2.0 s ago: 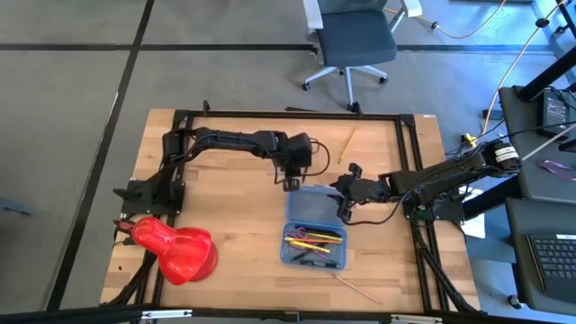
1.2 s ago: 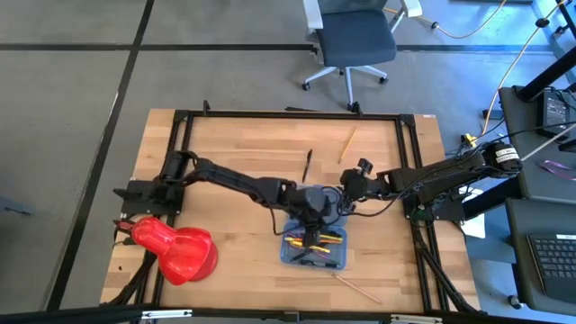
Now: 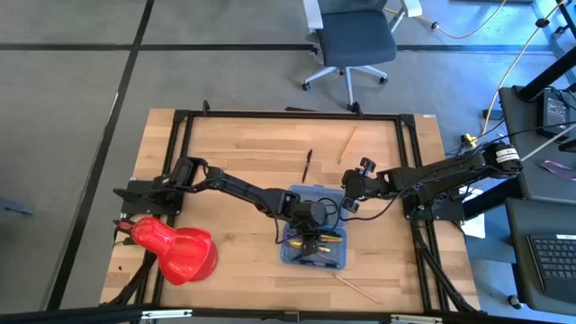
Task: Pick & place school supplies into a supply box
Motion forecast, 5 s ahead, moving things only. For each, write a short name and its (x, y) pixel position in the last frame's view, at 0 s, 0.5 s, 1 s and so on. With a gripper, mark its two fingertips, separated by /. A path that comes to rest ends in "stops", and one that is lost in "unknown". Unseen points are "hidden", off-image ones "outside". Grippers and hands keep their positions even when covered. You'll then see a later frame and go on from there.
black pen: (307, 167) (307, 167) (307, 167) (307, 167) (307, 167) (307, 167) (307, 167) (306, 167) (301, 170) (296, 173) (296, 173)
yellow pencil: (347, 145) (347, 145) (347, 145) (347, 145) (347, 145) (344, 146) (340, 146) (327, 149) (319, 165) (315, 170) (315, 170)
robot's left gripper: (320, 236)/(320, 240) (314, 201)/(315, 209) (307, 160)/(308, 167) (307, 150)/(307, 156) (307, 149)/(307, 155) (306, 150)/(306, 156) (304, 152)/(303, 158) (299, 157)/(299, 162) stops
robot's right gripper: (341, 186)/(345, 177) (334, 177)/(339, 170) (341, 153)/(349, 149) (341, 146)/(350, 144) (337, 157)/(345, 156) (341, 160)/(347, 158) (341, 163)/(343, 162) (339, 164)/(340, 163) (329, 179)/(330, 178) (326, 175)/(326, 174) (325, 177)/(327, 172)

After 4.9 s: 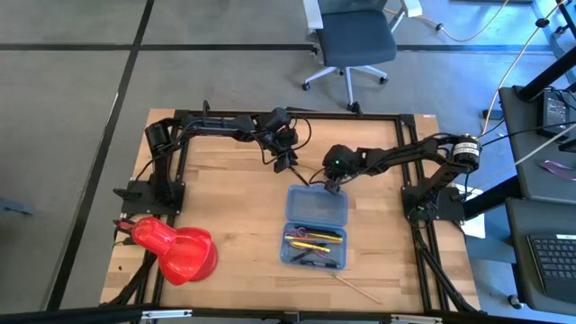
yellow pencil: (315, 170) (315, 169) (314, 169) (314, 168) (315, 168) (314, 168) (311, 167) (312, 186) (314, 231) (319, 239) (318, 236)
robot's left gripper: (297, 159)/(297, 164) (296, 160)/(297, 165) (296, 160)/(296, 165) (296, 160)/(296, 165) (296, 160)/(296, 165) (292, 157)/(292, 162) (290, 142)/(290, 147) (283, 131)/(285, 136) (284, 133)/(286, 138) (291, 144)/(292, 149) (293, 148)/(293, 153)
robot's right gripper: (325, 176)/(327, 172) (325, 178)/(328, 171) (329, 180)/(331, 173) (331, 180)/(333, 175) (332, 176)/(332, 175) (332, 176)/(332, 176) (332, 174)/(332, 173) (327, 182)/(327, 181) (335, 228)/(335, 227) (341, 238)/(341, 237) (340, 236)/(340, 235)

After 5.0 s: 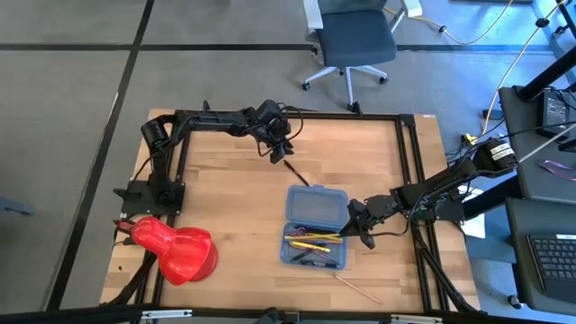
robot's left gripper: (293, 148)/(293, 153) (293, 149)/(294, 154) (296, 162)/(295, 168) (291, 162)/(289, 169) (288, 161)/(286, 168) (285, 167)/(284, 171) (284, 167)/(284, 169) (283, 167)/(283, 167) (295, 162)/(295, 162) (298, 163)/(297, 166) (293, 159)/(292, 170)

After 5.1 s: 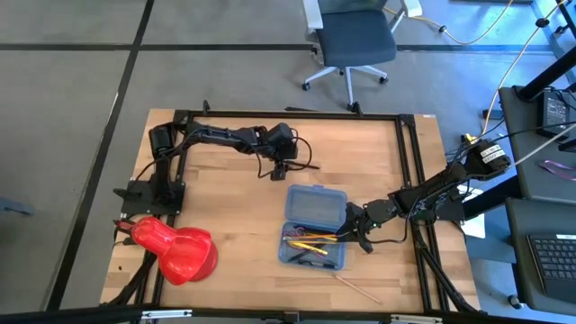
black pen: (302, 166) (302, 165) (303, 163) (301, 160) (308, 165) (309, 206) (309, 226) (311, 231) (312, 236) stops
robot's left gripper: (293, 156)/(292, 168) (291, 156)/(291, 165) (289, 160)/(289, 165) (289, 161)/(289, 163) (294, 163)/(294, 164) (302, 207)/(301, 208) (301, 242)/(300, 243) (298, 242)/(298, 244) (298, 242)/(298, 245) (298, 238)/(299, 247) (301, 236)/(300, 246)
robot's right gripper: (337, 242)/(335, 237) (336, 239)/(334, 233) (336, 239)/(335, 233) (337, 241)/(335, 235) (343, 248)/(339, 243) (358, 248)/(354, 242) (362, 251)/(357, 246) (361, 257)/(356, 251) (360, 263)/(357, 256) (364, 281)/(363, 273) (359, 294)/(359, 287)

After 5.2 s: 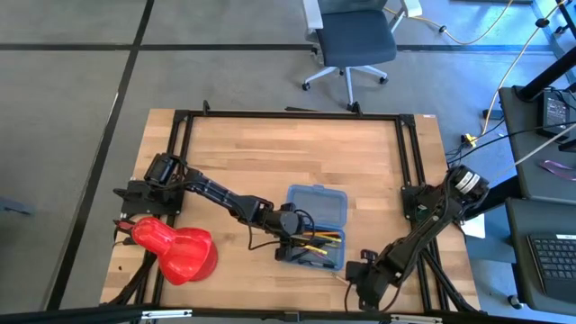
natural wood pencil: (356, 289) (356, 289) (358, 287) (359, 285) (359, 283) (357, 281) (356, 277) (354, 275) (354, 275) (342, 278) (333, 280)
robot's left gripper: (302, 233)/(301, 244) (302, 233)/(301, 244) (301, 233)/(301, 243) (301, 233)/(301, 243) (301, 233)/(301, 243) (301, 234)/(301, 243) (299, 233)/(298, 243) (307, 231)/(306, 241) (307, 239)/(306, 249) (299, 258)/(298, 266) (299, 265)/(298, 274)
robot's right gripper: (358, 293)/(359, 286) (358, 290)/(359, 283) (359, 282)/(359, 280) (357, 281)/(356, 279) (356, 282)/(354, 280) (354, 282)/(353, 280) (353, 279)/(353, 279) (354, 276)/(353, 274) (353, 276)/(353, 274) (342, 278)/(341, 276) (330, 279)/(329, 277)

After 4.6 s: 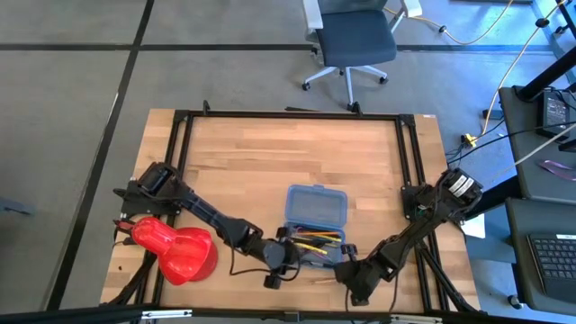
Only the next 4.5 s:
blue plastic supply box: (313, 227) (312, 227) (300, 230) (298, 230) (304, 222) (308, 218) (308, 219) (311, 215) stops
black pen: (314, 233) (313, 233) (303, 235) (301, 236) (307, 228) (311, 223) (311, 223) (314, 220) stops
yellow pencil: (313, 242) (312, 242) (304, 246) (302, 247) (306, 238) (308, 234) (308, 235) (309, 231) stops
natural wood pencil: (339, 279) (331, 281) (328, 279) (325, 278) (325, 277) (323, 274) (322, 272) stops
robot's left gripper: (299, 260)/(297, 268) (298, 267)/(297, 276) (295, 266)/(293, 277) (290, 286)/(287, 296) (283, 273)/(282, 281) (291, 264)/(291, 273) (293, 269)/(293, 279) (293, 259)/(294, 268) (293, 264)/(292, 273) (291, 269)/(291, 278)
robot's right gripper: (338, 279)/(338, 277) (330, 278)/(329, 276) (329, 278)/(328, 276) (327, 277)/(327, 275) (326, 276)/(326, 274) (324, 272)/(324, 271) (323, 271)/(323, 269) stops

